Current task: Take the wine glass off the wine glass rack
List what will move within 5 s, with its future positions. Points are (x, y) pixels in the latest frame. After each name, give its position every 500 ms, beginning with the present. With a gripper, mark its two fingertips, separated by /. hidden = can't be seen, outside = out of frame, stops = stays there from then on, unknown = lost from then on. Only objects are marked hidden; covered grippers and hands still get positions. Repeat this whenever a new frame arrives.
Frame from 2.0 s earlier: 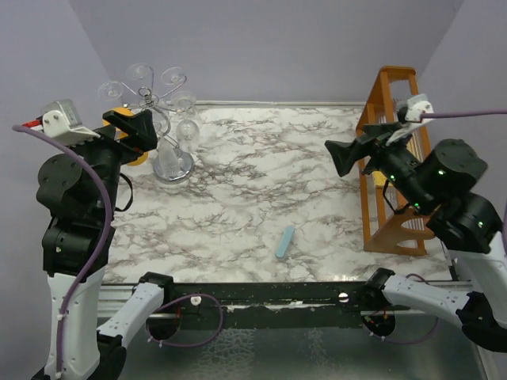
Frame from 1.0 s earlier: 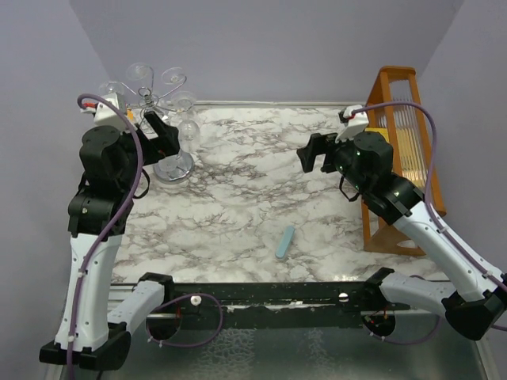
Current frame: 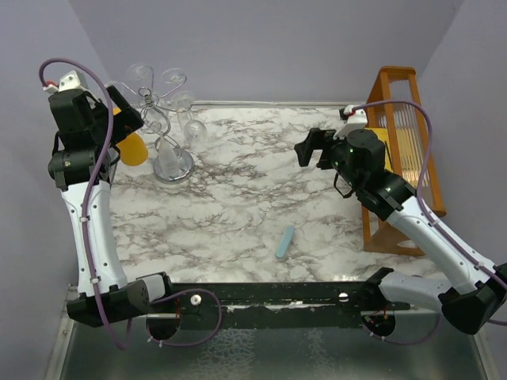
orange wine glass: (129, 142) (129, 142) (129, 142) (124, 144) (124, 145) (125, 137) (111, 142) (107, 143) (109, 137) (112, 131) (119, 130)
robot's left gripper: (111, 130)/(139, 113) (109, 140)/(126, 119) (112, 133)/(122, 116) (114, 126)/(119, 118) (114, 128)/(119, 119) (111, 130)/(116, 123) (110, 124)/(111, 122) (110, 120)/(110, 120) (106, 110)/(106, 110) (112, 106)/(112, 105) (118, 107)/(119, 107)

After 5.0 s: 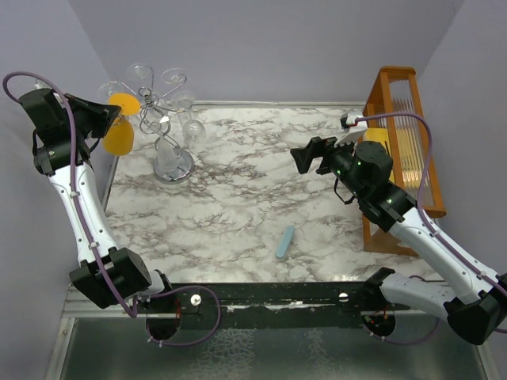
orange wine glass: (119, 130) (116, 139) (103, 122) (139, 97) (208, 110) (239, 132) (251, 144) (268, 146) (286, 147) (301, 144) (309, 160)
robot's left gripper: (118, 107)/(118, 107) (116, 115)/(116, 115) (99, 107)/(99, 107) (148, 95)/(149, 95) (192, 111)/(192, 111) (205, 131)/(205, 131) (205, 138)/(204, 138) (213, 148)/(205, 138) (200, 148)/(201, 134) (193, 149)/(198, 135) (186, 147)/(194, 133)
robot's right gripper: (293, 149)/(321, 143) (293, 149)/(321, 143) (285, 155)/(311, 148) (267, 164)/(287, 153) (253, 163)/(253, 150) (258, 156)/(251, 142) (268, 161)/(266, 159) (282, 160)/(282, 159) (285, 132)/(286, 132) (295, 137)/(296, 138) (304, 157)/(305, 158)

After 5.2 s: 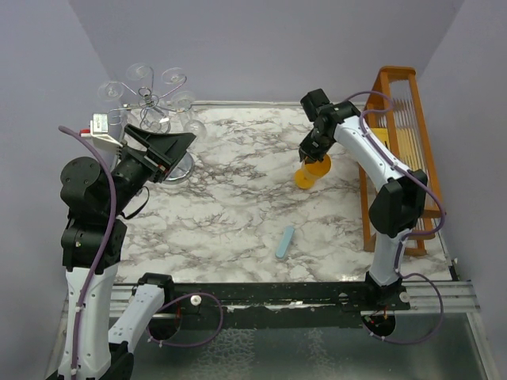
clear ribbed flute glass: (166, 150) (166, 150) (166, 150) (166, 150) (166, 150) (166, 150) (166, 150) (166, 150) (166, 150) (160, 149) (153, 148)
robot's left gripper: (186, 147)/(194, 133) (184, 147)/(193, 134) (178, 146)/(190, 133) (148, 135)/(174, 120) (141, 135)/(170, 118) (134, 110)/(156, 99) (143, 118)/(155, 110) (149, 119)/(157, 114) (151, 120)/(158, 116) (152, 118)/(155, 117) (154, 113)/(154, 113)
robot's right gripper: (304, 162)/(306, 163) (302, 159)/(309, 165) (302, 140)/(325, 158) (301, 133)/(324, 139) (302, 132)/(324, 127) (302, 136)/(323, 130) stops

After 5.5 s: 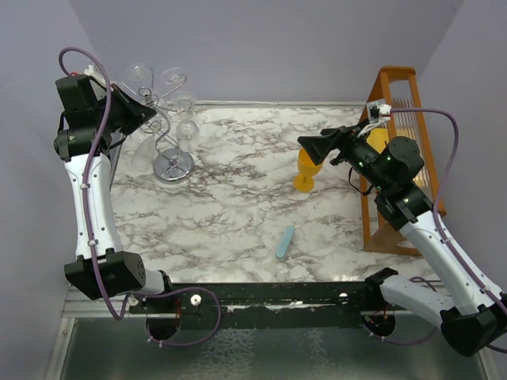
clear ribbed flute glass: (147, 147) (143, 149) (139, 149) (142, 147) (143, 145) (150, 144) (158, 146) (183, 153) (216, 157) (239, 151) (238, 141)
robot's left gripper: (155, 111)/(155, 111) (149, 112)/(149, 112) (142, 109)/(142, 109) (145, 108)/(145, 108) (149, 107)/(149, 107) (153, 106)/(154, 106) (159, 108)/(159, 108) (183, 119)/(183, 119) (203, 126)/(203, 126) (202, 120)/(202, 120) (196, 119)/(195, 119)
robot's right gripper: (300, 137)/(321, 130) (300, 137)/(321, 130) (300, 137)/(322, 130) (300, 137)/(322, 131) (300, 137)/(322, 131) (300, 137)/(322, 130) (300, 137)/(321, 131) (295, 140)/(314, 134) (277, 151)/(285, 143) (271, 156)/(268, 149) (270, 157)/(267, 151)

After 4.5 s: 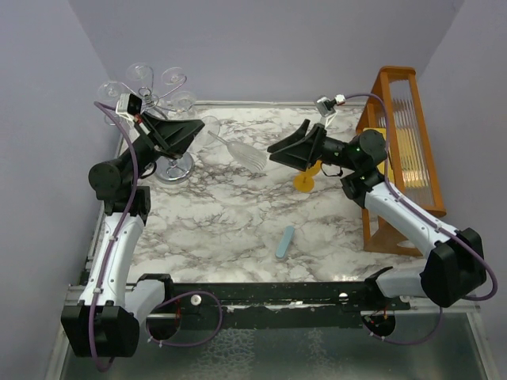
clear ribbed flute glass: (239, 150) (238, 141) (239, 140) (240, 138) (242, 137) (249, 135) (272, 158) (295, 180) (316, 197) (325, 191) (324, 186)
robot's left gripper: (202, 120)/(202, 120) (196, 119)/(195, 119) (192, 116)/(192, 116) (186, 116)/(186, 116) (187, 117)/(176, 117) (195, 141)/(168, 138) (196, 149)/(184, 137) (182, 143)/(182, 130) (176, 143)/(181, 131) (175, 142)/(183, 129) (170, 141)/(179, 128)
robot's right gripper: (271, 156)/(268, 149) (270, 157)/(267, 151) (272, 153)/(266, 149) (274, 152)/(270, 150) (269, 146)/(268, 146) (285, 149)/(284, 148) (293, 131)/(294, 131) (309, 169)/(310, 170) (321, 199)/(323, 200) (331, 189)/(333, 189) (326, 186)/(327, 187)

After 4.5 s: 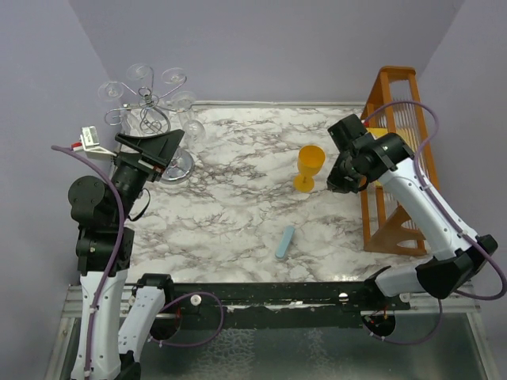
clear round wine glass: (192, 127) (191, 127) (189, 127) (188, 127) (189, 127) (189, 127) (190, 127) (187, 127) (188, 127) (190, 128) (181, 127)
robot's left gripper: (175, 142)/(182, 129) (170, 141)/(179, 128) (169, 143)/(179, 130) (168, 145)/(178, 131) (163, 143)/(177, 129) (160, 117)/(183, 103) (165, 102)/(186, 91) (165, 100)/(175, 93) (172, 98)/(180, 93) (177, 100)/(183, 95) (179, 97)/(182, 95)
robot's right gripper: (331, 189)/(333, 189) (325, 186)/(327, 187) (320, 181)/(322, 182) (313, 177)/(329, 183) (314, 160)/(342, 172) (322, 137)/(350, 132) (310, 145)/(337, 132) (311, 147)/(339, 134) (312, 147)/(340, 134) (314, 147)/(343, 134) (316, 147)/(345, 134)

